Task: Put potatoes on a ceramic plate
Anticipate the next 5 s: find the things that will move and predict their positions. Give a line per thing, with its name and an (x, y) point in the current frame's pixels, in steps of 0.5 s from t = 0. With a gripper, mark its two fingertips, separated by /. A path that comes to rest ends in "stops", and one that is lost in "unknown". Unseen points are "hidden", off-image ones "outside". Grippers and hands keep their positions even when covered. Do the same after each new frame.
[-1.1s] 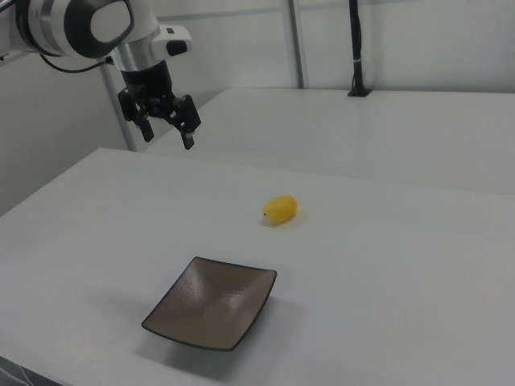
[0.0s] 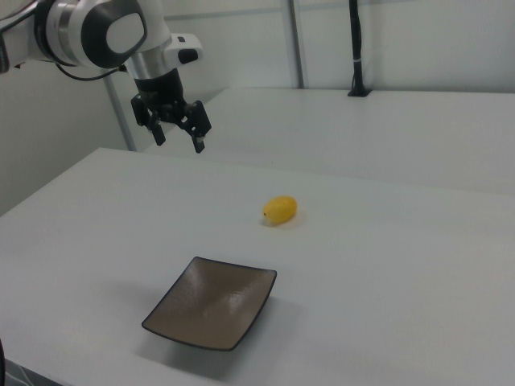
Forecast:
yellow potato: (280, 209) (280, 209) (280, 209) (280, 209) (280, 209) (280, 209) (281, 212) (283, 213) (282, 208) (263, 178) (242, 156)
gripper: (200, 150)/(164, 144) (218, 149)/(184, 142) (247, 154)/(216, 146) (272, 168)/(242, 161) (290, 184)/(261, 177) (298, 200)/(271, 194) (301, 208)/(274, 202) (301, 212)/(275, 208) (298, 213)/(280, 211) (290, 182)/(272, 181) (257, 153)/(237, 150)

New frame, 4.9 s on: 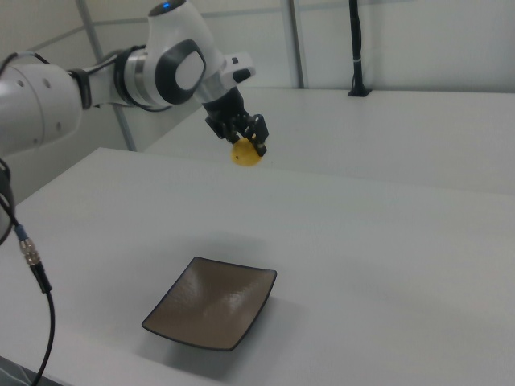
yellow potato: (247, 152) (213, 183) (184, 215) (193, 251) (202, 287) (204, 301) stops
gripper: (263, 154)/(243, 151) (220, 167)/(198, 163) (200, 221)/(177, 215) (207, 266)/(184, 259) (221, 292)/(198, 287) (231, 297)/(197, 289) (228, 224)/(195, 217) (176, 160)/(143, 152) (170, 151)/(135, 144) (193, 150)/(157, 145) (193, 150)/(157, 145)

